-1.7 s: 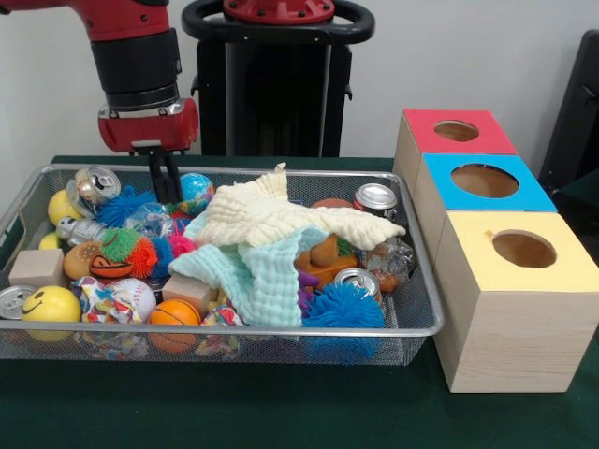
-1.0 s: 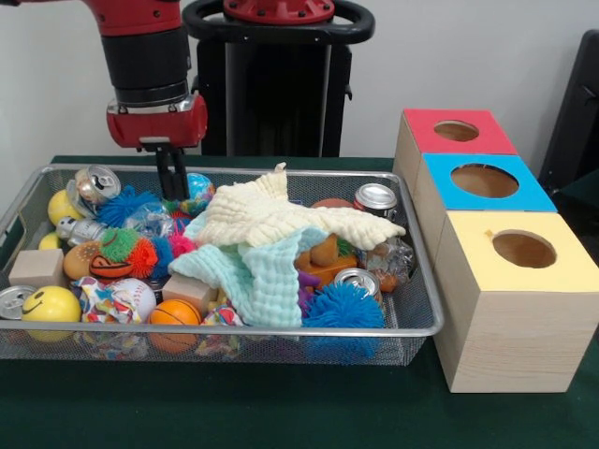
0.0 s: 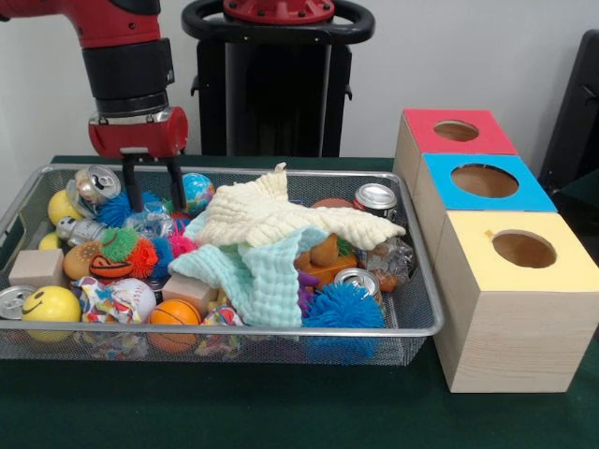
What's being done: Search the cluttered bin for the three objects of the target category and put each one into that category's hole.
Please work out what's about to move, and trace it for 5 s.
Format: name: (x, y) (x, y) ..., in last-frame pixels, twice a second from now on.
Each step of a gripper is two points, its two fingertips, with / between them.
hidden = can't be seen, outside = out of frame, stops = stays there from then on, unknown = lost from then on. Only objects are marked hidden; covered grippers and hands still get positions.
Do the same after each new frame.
gripper: (173, 210)/(141, 210) (170, 214)/(137, 215) (167, 218)/(136, 218) (175, 225)/(145, 225) (186, 231)/(156, 232) (160, 228)/(133, 229) (165, 230)/(137, 230) (206, 241)/(176, 243) (177, 243)/(149, 244) (163, 238)/(135, 239) (160, 228)/(131, 229)

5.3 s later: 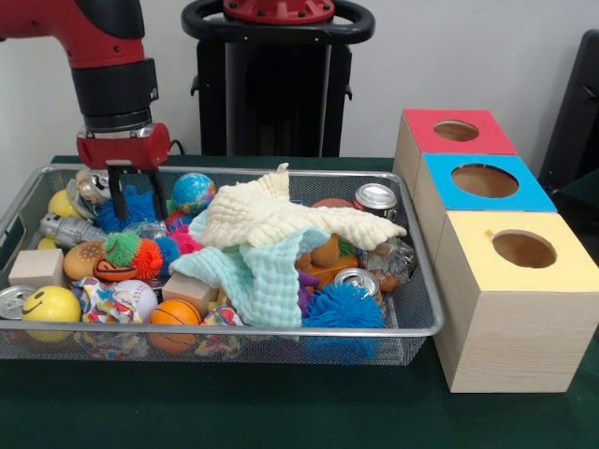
gripper: (155, 219)/(125, 219) (179, 225)/(150, 226) (202, 231)/(173, 233) (187, 231)/(160, 232) (184, 231)/(157, 233) (179, 226)/(152, 228) (165, 214)/(137, 216) (172, 216)/(144, 218) (185, 217)/(156, 220) (174, 217)/(145, 219) (160, 219)/(133, 221)

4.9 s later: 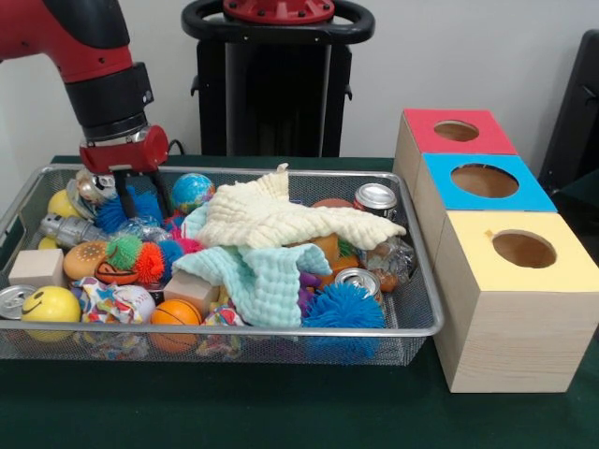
crumpled clear plastic bottle: (142, 233) (143, 232) (144, 237) (144, 237) (151, 236) (172, 231) (195, 224) (208, 224) (207, 223) (173, 220) (165, 220)
multicolored spiky caterpillar toy: (153, 256) (153, 256) (153, 256) (153, 256) (154, 257) (161, 255) (172, 246) (185, 247) (185, 245) (172, 248) (171, 247)
cream cloth: (283, 216) (283, 216) (283, 216) (283, 216) (283, 216) (285, 217) (290, 217) (297, 216) stops
silver toy robot: (72, 230) (72, 230) (72, 230) (72, 230) (80, 231) (99, 234) (104, 239) stops
gripper: (164, 217)/(137, 220) (160, 218)/(132, 220) (148, 213)/(116, 213) (117, 207)/(82, 204) (81, 228)/(49, 229) (150, 233)/(120, 245) (210, 226)/(186, 246) (239, 229)/(218, 250) (233, 237)/(231, 239) (239, 243)/(239, 243) (247, 238)/(247, 238)

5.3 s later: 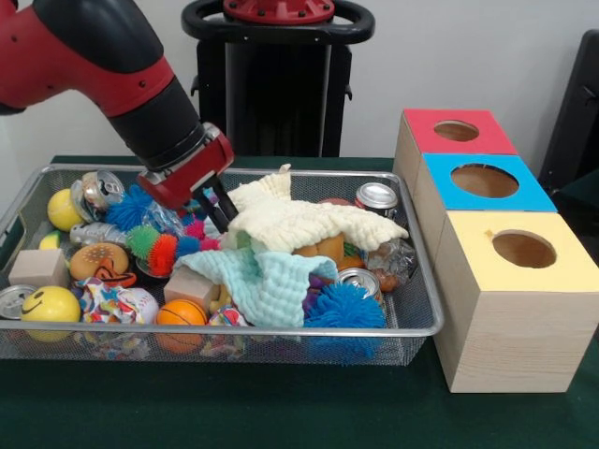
gripper: (239, 232)/(239, 232) (212, 219)/(212, 219) (195, 208)/(195, 208) (215, 210)/(215, 210) (215, 208)/(215, 208) (202, 207)/(202, 207) (188, 210)/(188, 210) (185, 206)/(157, 223) (168, 210)/(138, 228) (173, 219)/(144, 237) (192, 236)/(164, 255)

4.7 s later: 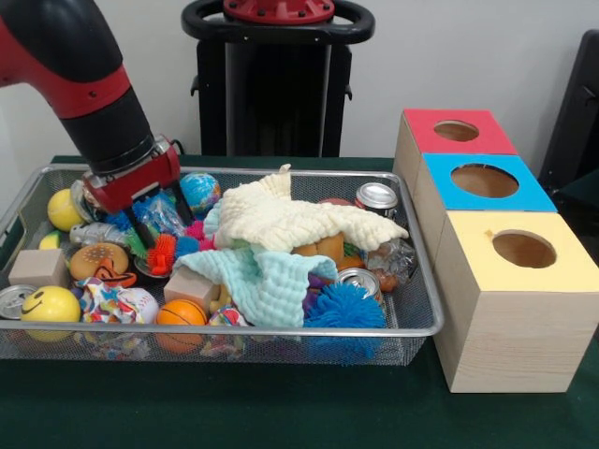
gripper: (184, 227)/(156, 245) (193, 243)/(165, 261) (181, 230)/(153, 248) (188, 210)/(160, 230) (185, 207)/(156, 227) (185, 207)/(156, 227) (191, 218)/(162, 238) (198, 238)/(169, 259) (198, 238)/(169, 259) (178, 222)/(149, 242) (138, 199)/(108, 216)

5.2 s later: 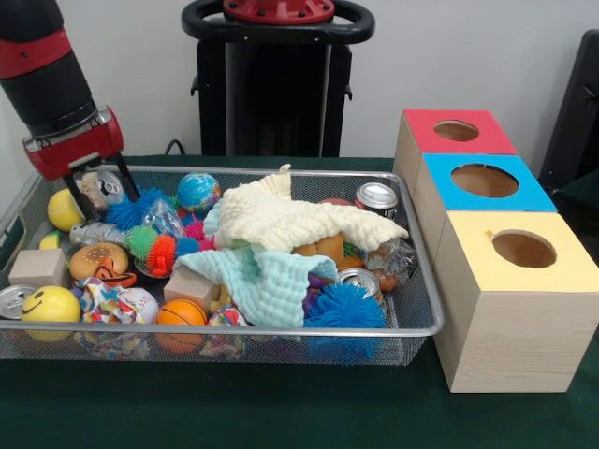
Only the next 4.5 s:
crumpled clear plastic bottle: (164, 220) (167, 220) (174, 221) (180, 225) (176, 225) (173, 223) (172, 223) (175, 225) (182, 231) (178, 233)
gripper: (132, 201)/(101, 217) (149, 215)/(118, 228) (190, 197)/(162, 211) (201, 197)/(175, 211) (199, 202)/(172, 216) (184, 197)/(156, 210) (155, 185)/(123, 196) (172, 188)/(143, 200) (212, 201)/(185, 214) (207, 206)/(179, 219)

